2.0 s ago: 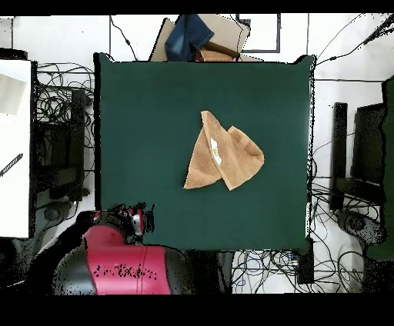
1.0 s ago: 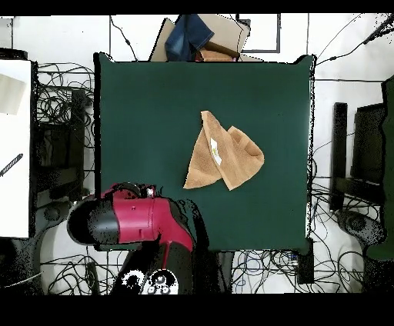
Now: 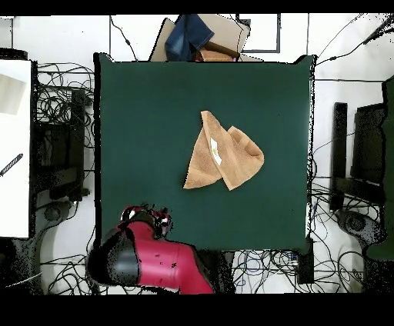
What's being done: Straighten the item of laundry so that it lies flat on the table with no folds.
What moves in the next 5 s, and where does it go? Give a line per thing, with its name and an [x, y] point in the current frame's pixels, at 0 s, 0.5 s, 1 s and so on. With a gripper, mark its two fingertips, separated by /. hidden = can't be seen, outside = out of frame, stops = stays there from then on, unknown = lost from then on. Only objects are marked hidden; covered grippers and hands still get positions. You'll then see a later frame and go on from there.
gripper: [153, 203]/[166, 206] [171, 196]/[184, 199] [160, 195]/[172, 196] [166, 192]/[178, 194] [177, 183]/[189, 185] [181, 182]/[194, 184] [178, 185]/[190, 187] [183, 186]/[194, 189] [185, 188]/[196, 191] [171, 191]/[183, 193] [165, 198]/[177, 200]

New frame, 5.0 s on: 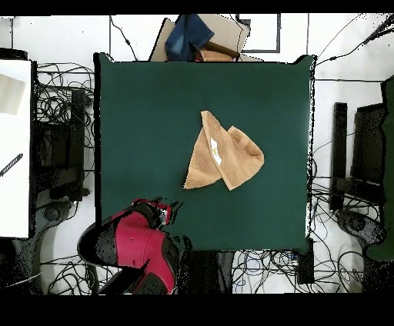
gripper: [165, 196]/[176, 199] [174, 200]/[185, 203] [177, 201]/[188, 204] [180, 203]/[191, 207] [183, 204]/[193, 207] [182, 198]/[193, 201] [181, 188]/[191, 191] [179, 179]/[189, 181] [181, 174]/[191, 176] [176, 179]/[186, 181] [182, 182]/[192, 184]

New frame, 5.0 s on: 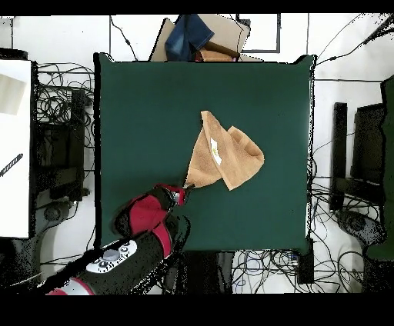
gripper: [184, 182]/[193, 184] [183, 186]/[192, 189] [178, 188]/[187, 191] [179, 186]/[188, 189] [181, 186]/[190, 189] [185, 186]/[194, 189] [188, 182]/[197, 185] [193, 179]/[201, 182] [196, 176]/[197, 176] stops

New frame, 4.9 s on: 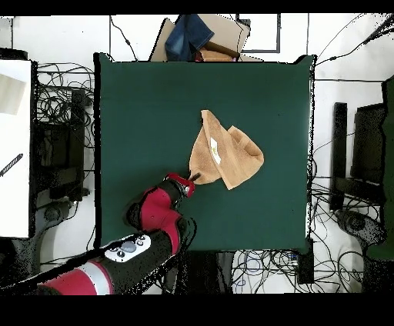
tan towel: [223, 154] [221, 154] [215, 151] [209, 153] [188, 168] [166, 179] [145, 182] [135, 182] [136, 187] [138, 188] [151, 179]
gripper: [198, 173]/[198, 173] [193, 173]/[193, 173] [187, 169]/[187, 169] [180, 169]/[180, 169] [162, 184]/[162, 184] [149, 192]/[149, 192] [134, 195]/[134, 195] [126, 195]/[126, 195] [122, 198]/[122, 198] [120, 197]/[120, 197] [142, 184]/[142, 184]

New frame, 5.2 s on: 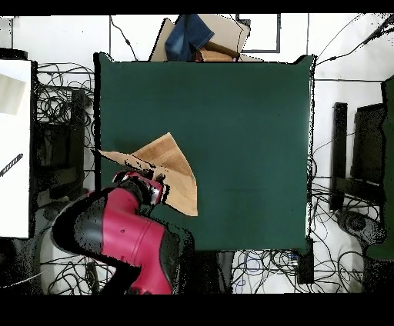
tan towel: [160, 173] [162, 173] [163, 174] [163, 175] [163, 176] [163, 176] [162, 178] [159, 180] [157, 181] stops
gripper: [161, 171]/[161, 171] [162, 176]/[162, 176] [173, 182]/[173, 182] [174, 187]/[174, 187] [171, 187]/[171, 187] [173, 188]/[173, 188] [163, 195]/[163, 195] [164, 203]/[164, 203] [164, 211]/[164, 211] [162, 217]/[162, 217] [156, 218]/[156, 218]

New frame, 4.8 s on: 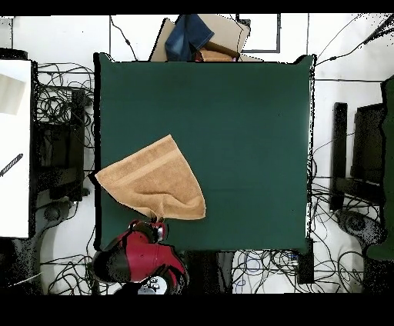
tan towel: [156, 182] [155, 183] [155, 183] [155, 184] [157, 186] [159, 185] [164, 186] [168, 186] [170, 187] stops
gripper: [160, 218]/[160, 218] [154, 218]/[154, 218] [152, 218]/[152, 218] [149, 219]/[149, 219] [148, 227]/[148, 227] [163, 227]/[163, 227] [167, 228]/[167, 228] [167, 234]/[167, 234] [166, 235]/[166, 235] [161, 238]/[161, 238] [157, 239]/[157, 239]

